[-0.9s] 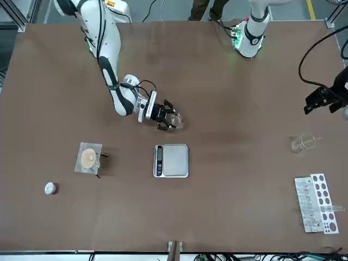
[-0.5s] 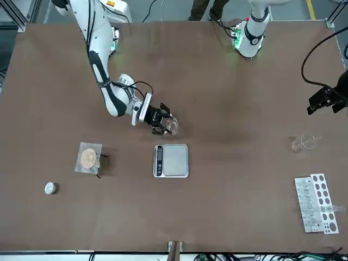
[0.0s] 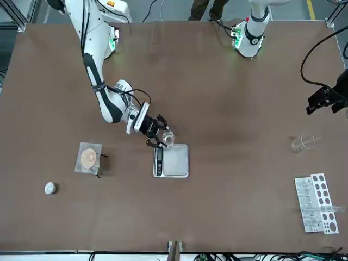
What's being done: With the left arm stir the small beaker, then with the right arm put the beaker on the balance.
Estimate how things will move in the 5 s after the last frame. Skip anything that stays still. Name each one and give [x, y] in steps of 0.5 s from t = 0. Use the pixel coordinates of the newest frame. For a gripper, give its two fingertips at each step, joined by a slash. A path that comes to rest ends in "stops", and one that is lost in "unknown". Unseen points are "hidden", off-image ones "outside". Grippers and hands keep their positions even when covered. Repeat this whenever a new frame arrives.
small glass beaker: [168, 138] [169, 149] [170, 153] [171, 156] stops
left gripper: [170, 132]/[166, 146] [172, 141]/[167, 156] [173, 145]/[168, 159] [174, 148]/[169, 163] [174, 148]/[167, 166] [171, 148]/[156, 167] [164, 147]/[152, 166] [156, 145]/[145, 165] [149, 144]/[137, 164] [144, 141]/[130, 160] [139, 136]/[125, 152]

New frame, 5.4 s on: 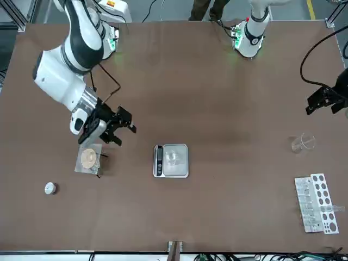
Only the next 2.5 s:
left gripper: [135, 132]/[120, 145] [116, 120]/[99, 127] [91, 115]/[71, 119] [69, 113]/[47, 114] [49, 108]/[27, 106] [33, 104]/[10, 100]

